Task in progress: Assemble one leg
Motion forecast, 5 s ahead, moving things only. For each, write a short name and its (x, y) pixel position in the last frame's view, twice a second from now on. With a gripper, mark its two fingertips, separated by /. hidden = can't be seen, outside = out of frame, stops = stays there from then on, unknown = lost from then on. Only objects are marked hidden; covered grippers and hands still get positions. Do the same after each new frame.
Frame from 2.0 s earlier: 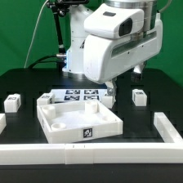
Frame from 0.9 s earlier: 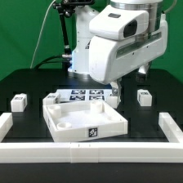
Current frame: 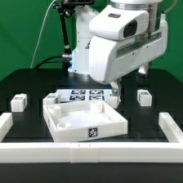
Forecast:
white square tabletop: (83, 119) (83, 119) (83, 119) (83, 119) (83, 119) (83, 119) (83, 119) (83, 119) (83, 121) (86, 122) (97, 125)
gripper: (121, 93)/(139, 82) (120, 92)/(138, 81) (101, 98)/(113, 86) (96, 100)/(107, 88) (92, 101)/(92, 91) (90, 103)/(87, 93) (80, 107)/(76, 97) (84, 116)/(80, 105) (82, 111)/(81, 110) (82, 111)/(81, 110) (91, 112)/(91, 111)

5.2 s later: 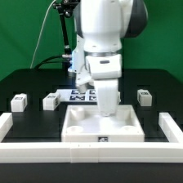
white square tabletop: (102, 126) (130, 129) stops
gripper: (101, 113)/(101, 112) (130, 117)/(130, 116) (133, 117)/(133, 116) (134, 123)/(131, 112) (134, 123)/(131, 111) (138, 99)/(137, 90) (134, 100)/(139, 92) (128, 97)/(148, 92) (132, 97)/(156, 93) (136, 94)/(158, 91) (136, 92)/(157, 90)

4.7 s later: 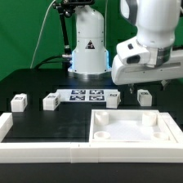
white table leg with tags: (144, 98) (144, 98) (144, 98) (147, 98) (148, 90) (149, 82) (148, 79) (147, 81) (149, 81) (155, 87) (162, 93)
gripper: (137, 92)/(159, 89) (135, 92)/(156, 90) (136, 97)/(157, 95) (142, 97)/(152, 95) (142, 91)/(152, 90) (143, 75)/(153, 74) (141, 78)/(152, 77) (140, 80)/(151, 78) (142, 78)/(154, 76) (144, 79)/(156, 77) (154, 90)/(168, 87)

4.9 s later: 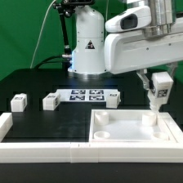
white table leg with tags: (160, 91) (168, 100) (165, 104) (163, 111) (164, 115) (164, 119) stops
gripper: (150, 87)/(163, 84) (160, 98)/(174, 95) (157, 101)/(171, 98) (155, 107)/(169, 104) (155, 114)/(169, 111) (156, 115)/(170, 113) (147, 117)/(178, 111) (147, 117)/(178, 111) (148, 107)/(180, 102) (150, 106)/(181, 99) (147, 105)/(179, 97)

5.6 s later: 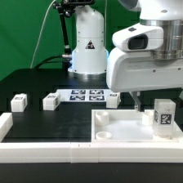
gripper: (144, 111)/(176, 107) (149, 110)/(172, 108) (154, 110)/(168, 108) (156, 109)/(171, 110) (158, 108)/(171, 110) (155, 105)/outside (151, 111)/outside (154, 113)/(177, 107) (156, 112)/(170, 109) (154, 112)/(170, 111) (158, 111)/(172, 113)

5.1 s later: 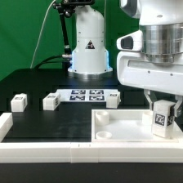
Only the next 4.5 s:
gripper: (159, 111)/(173, 114) (153, 110)/(177, 114) (151, 112)/outside (153, 115)/(181, 108) (159, 114)/(171, 110) (158, 114)/(171, 111) (154, 112)/(170, 113) (157, 112)/(170, 115) (152, 110)/(177, 116) (147, 113)/(181, 114)

